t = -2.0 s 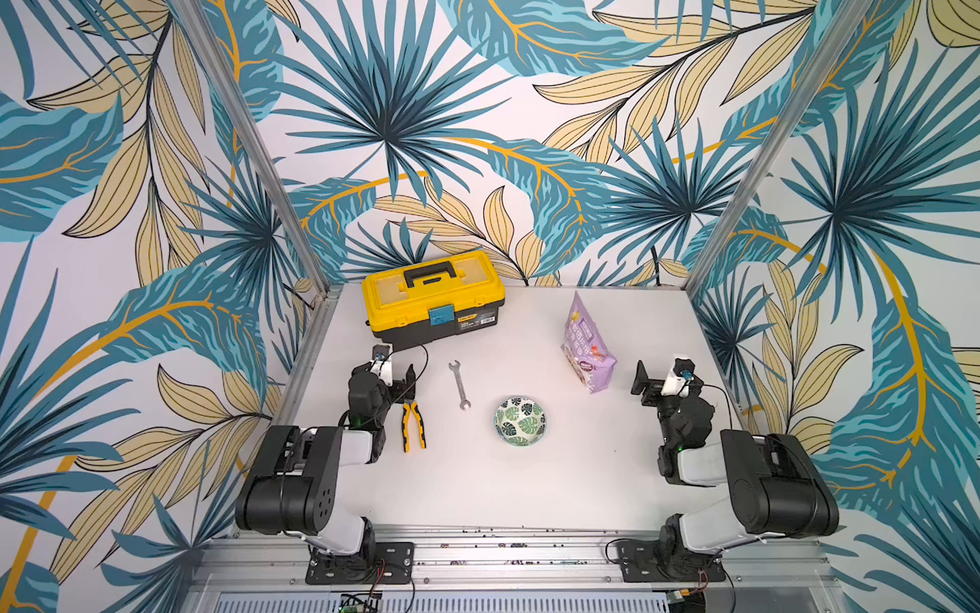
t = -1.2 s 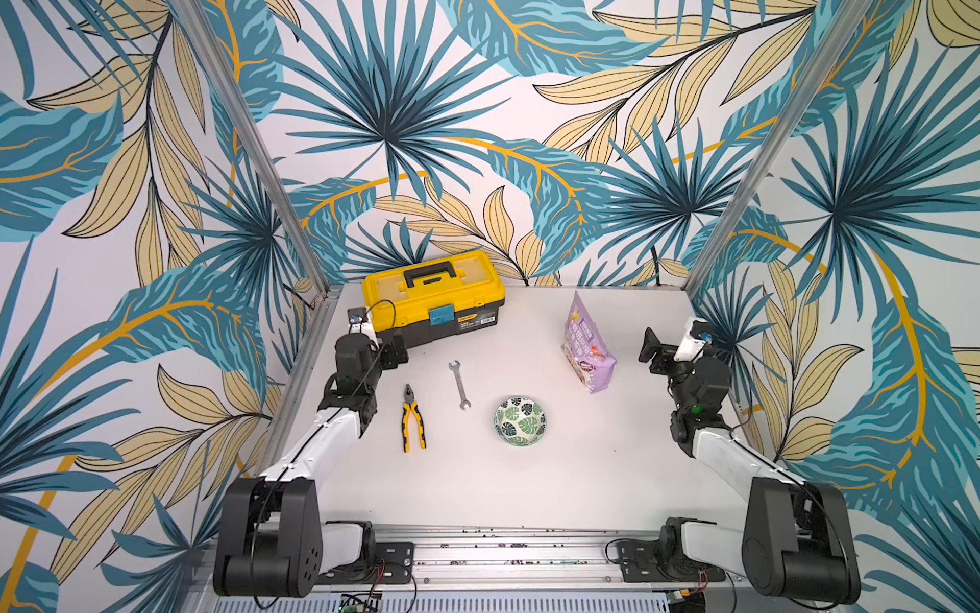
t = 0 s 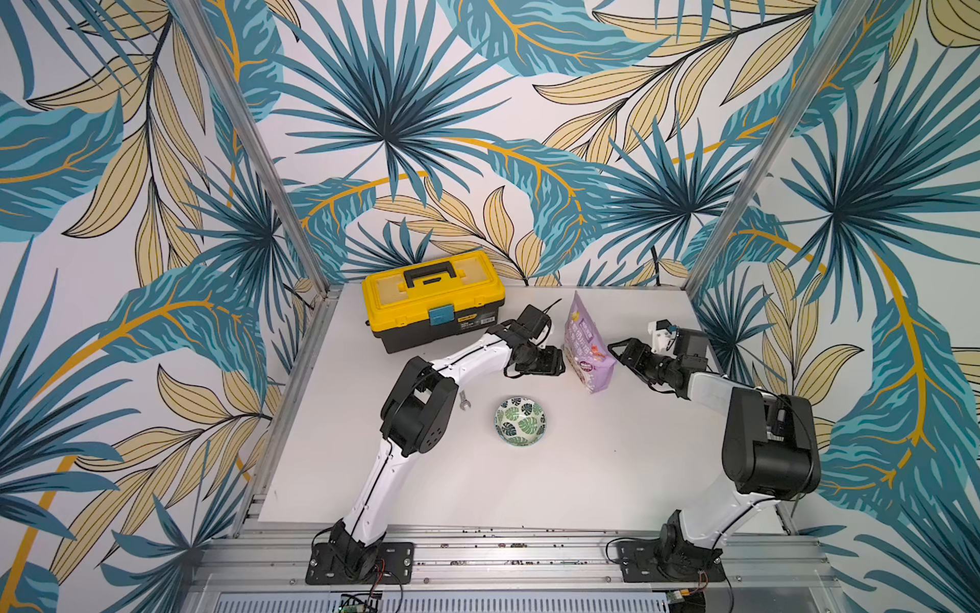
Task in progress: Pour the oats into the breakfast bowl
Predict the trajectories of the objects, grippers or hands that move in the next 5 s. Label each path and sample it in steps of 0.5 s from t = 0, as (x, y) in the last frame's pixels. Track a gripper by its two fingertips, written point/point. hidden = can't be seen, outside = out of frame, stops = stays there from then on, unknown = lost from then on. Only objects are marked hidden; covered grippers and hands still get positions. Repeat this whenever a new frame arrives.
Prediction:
purple oats bag: (586, 348) (571, 354) (575, 355) (579, 356) (579, 356) (579, 356) (579, 356) (579, 356) (579, 356) (579, 360) (580, 367)
robot's left gripper: (544, 369)/(565, 370) (536, 368)/(557, 369) (544, 357)/(565, 358) (529, 352)/(553, 353) (547, 320)/(564, 322) (571, 322)/(584, 325) (572, 327)/(579, 328) (576, 321)/(582, 322) (580, 323)/(580, 323) (587, 339)/(588, 339) (592, 341)/(593, 341)
robot's right gripper: (608, 347)/(625, 362) (589, 367)/(607, 378) (587, 381)/(607, 392) (607, 366)/(629, 379) (605, 366)/(626, 378) (603, 367)/(624, 379) (603, 366)/(624, 378) (602, 366)/(623, 378) (602, 362)/(621, 373) (600, 330)/(617, 343) (598, 334)/(609, 343)

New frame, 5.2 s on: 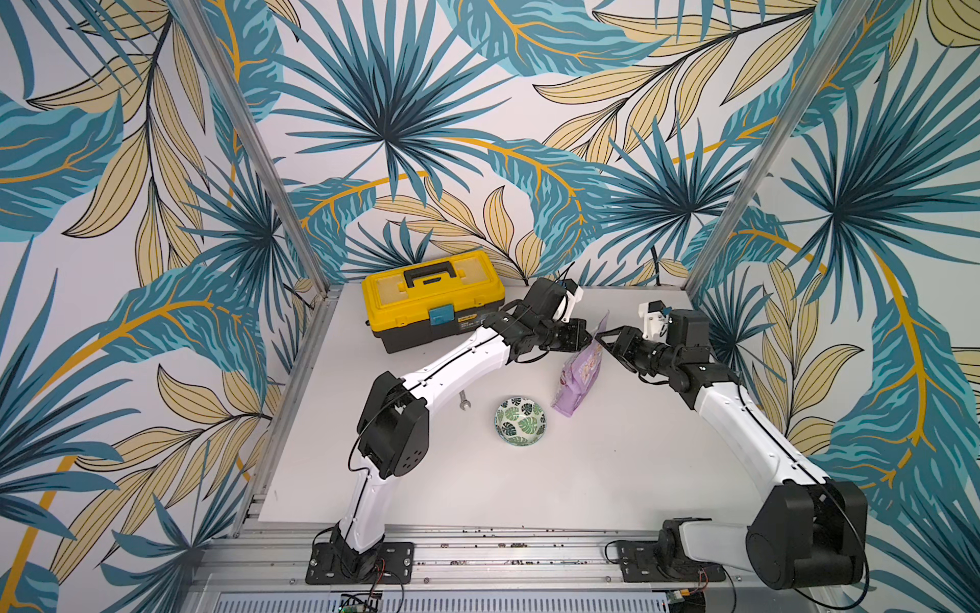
robot's right gripper: (597, 336)/(607, 346) (592, 331)/(603, 342) (593, 333)/(603, 341) (591, 332)/(602, 339) (591, 335)/(592, 335) (593, 336)/(594, 337) (594, 337)/(595, 337) (599, 339)/(600, 339) (618, 352)/(620, 353) (631, 344)/(633, 344) (603, 342)/(618, 343)

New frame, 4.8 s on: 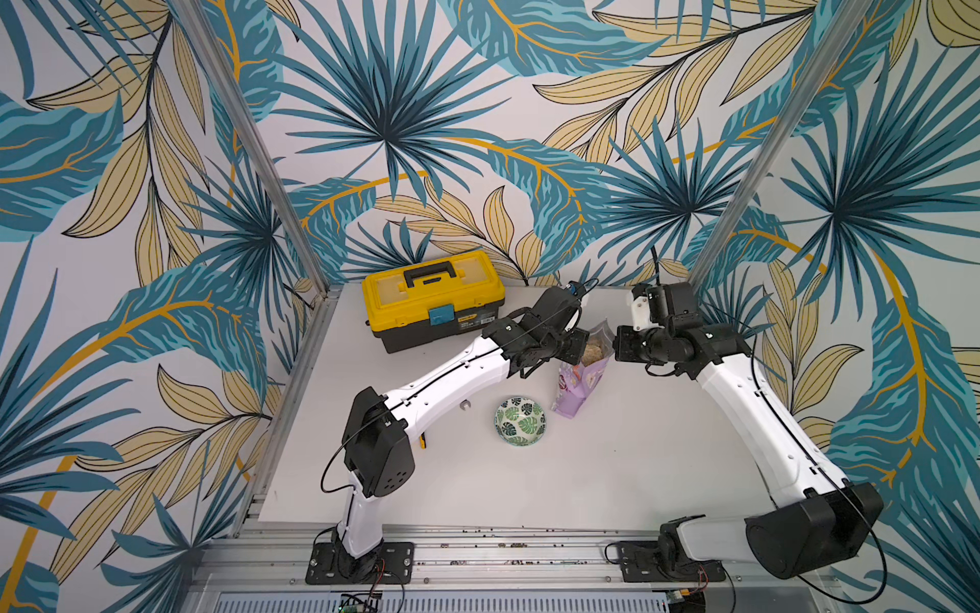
purple oats bag: (582, 369) (570, 382) (574, 386) (582, 380) (563, 377) (563, 377) (562, 377) (556, 378) (559, 383) (563, 376) (565, 377)
beige oats: (591, 352) (583, 361) (589, 362) (588, 356) (571, 360) (571, 360) (568, 360) stops
robot's left gripper: (579, 339)/(580, 339) (575, 344)/(576, 344) (573, 343)/(574, 343) (568, 349)/(569, 349) (556, 348)/(557, 348) (554, 348)/(554, 348) (552, 348)/(553, 349) (547, 346)/(548, 346) (542, 352)/(542, 353) (520, 332)/(537, 335) (533, 339)/(558, 344)
robot's right gripper: (614, 344)/(619, 345) (587, 340)/(610, 343) (604, 361)/(609, 361) (605, 343)/(614, 342) (597, 349)/(635, 344) (556, 403)/(588, 391) (547, 391)/(582, 385) (544, 385)/(571, 380) (559, 383)/(568, 382) (568, 385)/(578, 382) (569, 386)/(579, 383)

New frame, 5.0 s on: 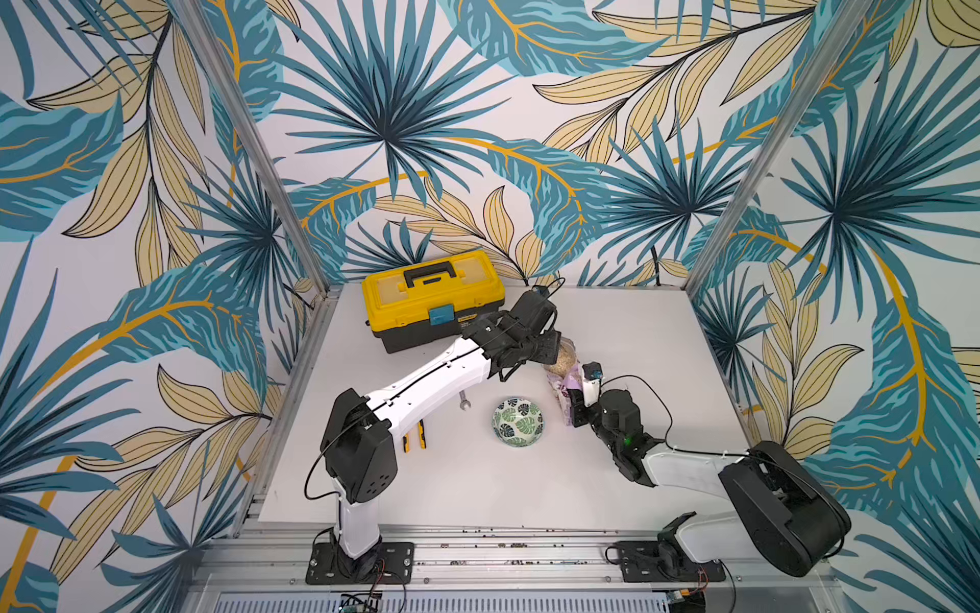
beige oats: (562, 360) (560, 360) (558, 360) (560, 362) hidden hidden (516, 425) stops
robot's left gripper: (533, 340)/(557, 345) (533, 346)/(543, 349) (509, 337)/(539, 344) (411, 354)/(454, 349) (369, 378)/(411, 363) stops
robot's right gripper: (569, 386)/(579, 383) (570, 387)/(580, 384) (572, 384)/(582, 380) (593, 382)/(602, 375) (579, 391)/(584, 382) (572, 387)/(573, 378) stops

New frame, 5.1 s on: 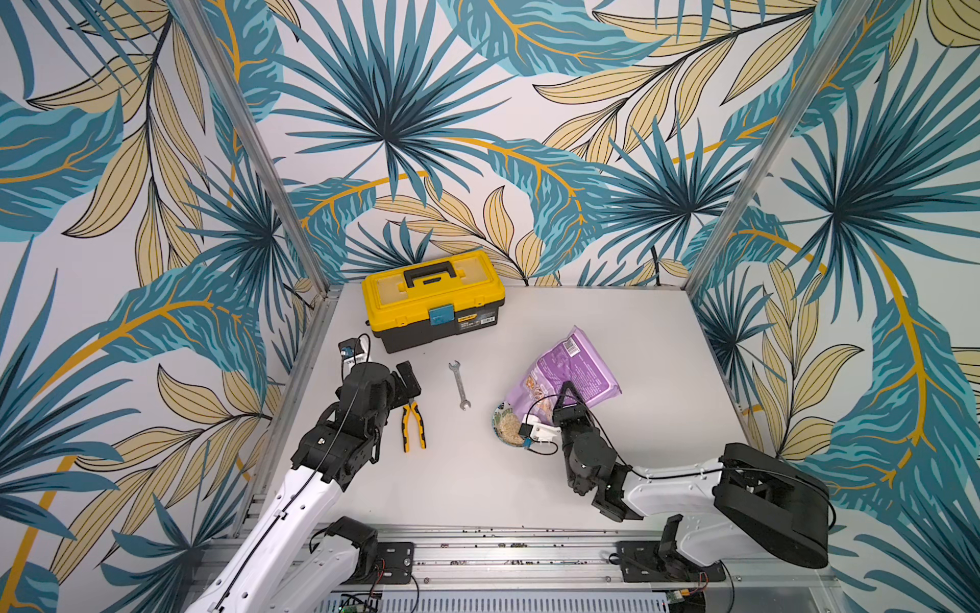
purple oats bag: (565, 379) (563, 380) (561, 385) (565, 385) (564, 392) (564, 399) (564, 394) (555, 386) stops
robot's left gripper: (366, 381)/(408, 365) (366, 381)/(408, 365) (366, 382)/(408, 366) (367, 382)/(409, 366) (375, 377)/(417, 365) (388, 359)/(430, 353) (410, 351)/(450, 352) (427, 354)/(463, 359) (437, 344)/(473, 355) (450, 324)/(484, 342) (468, 320)/(495, 347)
robot's right gripper: (571, 389)/(568, 383) (570, 391)/(567, 385) (567, 394)/(565, 387) (572, 396)/(573, 388) (579, 404)/(583, 394) (580, 407)/(586, 398) (568, 405)/(576, 399) (554, 394)/(570, 382) (562, 375)/(590, 356) (568, 389)/(596, 371) (571, 384)/(578, 378)

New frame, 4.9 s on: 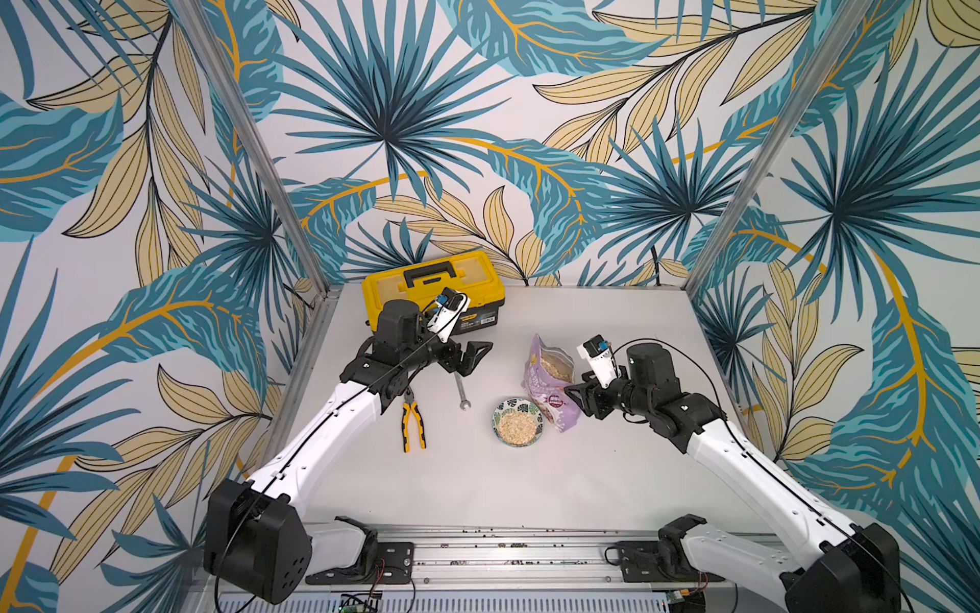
purple oats bag: (553, 382) (559, 385) (560, 388) (563, 388) (573, 388) (570, 391) stops
robot's left gripper: (461, 322)/(491, 345) (496, 329)/(509, 368) (532, 337)/(533, 369) (544, 354)/(543, 364) (545, 365)/(545, 366) stops
robot's right gripper: (566, 390)/(583, 377) (579, 381)/(580, 380) (581, 388)/(581, 386) (585, 385)/(586, 384) (607, 371)/(608, 370) (607, 377)/(620, 364) (587, 393)/(603, 359) (590, 379)/(592, 374) (588, 381)/(596, 361) (578, 377)/(579, 376) (572, 372)/(572, 370)

